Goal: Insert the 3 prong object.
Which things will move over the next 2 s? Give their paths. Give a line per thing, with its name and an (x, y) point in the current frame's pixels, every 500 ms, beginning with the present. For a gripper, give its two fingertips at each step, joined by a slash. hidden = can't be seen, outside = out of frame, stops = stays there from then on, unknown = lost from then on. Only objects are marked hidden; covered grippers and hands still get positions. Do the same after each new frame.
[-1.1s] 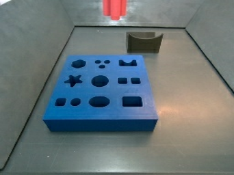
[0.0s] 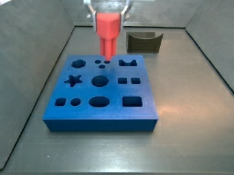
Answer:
red three-prong peg: (108, 34) (104, 41) (101, 47) (101, 52) (100, 56)
robot gripper: (95, 31)/(121, 31) (92, 39)/(117, 40) (90, 46)/(113, 47) (89, 50)/(112, 51) (89, 54)/(111, 55)

